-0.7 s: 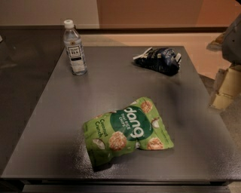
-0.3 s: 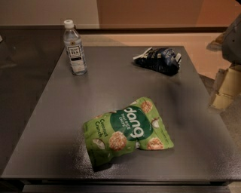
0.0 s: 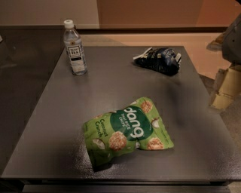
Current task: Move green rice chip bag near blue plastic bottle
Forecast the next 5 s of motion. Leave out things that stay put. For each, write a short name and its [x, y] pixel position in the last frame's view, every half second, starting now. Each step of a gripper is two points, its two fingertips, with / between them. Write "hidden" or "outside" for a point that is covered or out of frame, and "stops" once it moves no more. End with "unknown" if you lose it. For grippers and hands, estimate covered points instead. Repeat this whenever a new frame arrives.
green rice chip bag: [125, 131] [125, 131] [125, 131] [125, 131] [125, 131] [125, 131] [125, 133] [124, 135] [121, 130] [116, 120] [109, 103]
robot gripper: [215, 110]/[208, 48] [203, 117]/[196, 55] [180, 132]/[169, 72] [161, 140]/[148, 81] [147, 148]/[131, 89] [138, 153]/[121, 97] [132, 152]/[118, 104] [126, 151]/[114, 112] [120, 143]/[111, 111] [114, 130]/[106, 101] [108, 113]/[101, 84]

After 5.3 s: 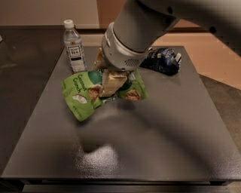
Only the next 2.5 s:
green rice chip bag: [102, 87] [99, 76] [99, 74] [101, 74] [103, 74] [104, 74]
robot gripper: [101, 96]/[94, 69] [98, 83]/[91, 62] [98, 81]/[92, 61] [100, 83]/[91, 55] [102, 86]/[90, 50] [104, 88]/[90, 46]

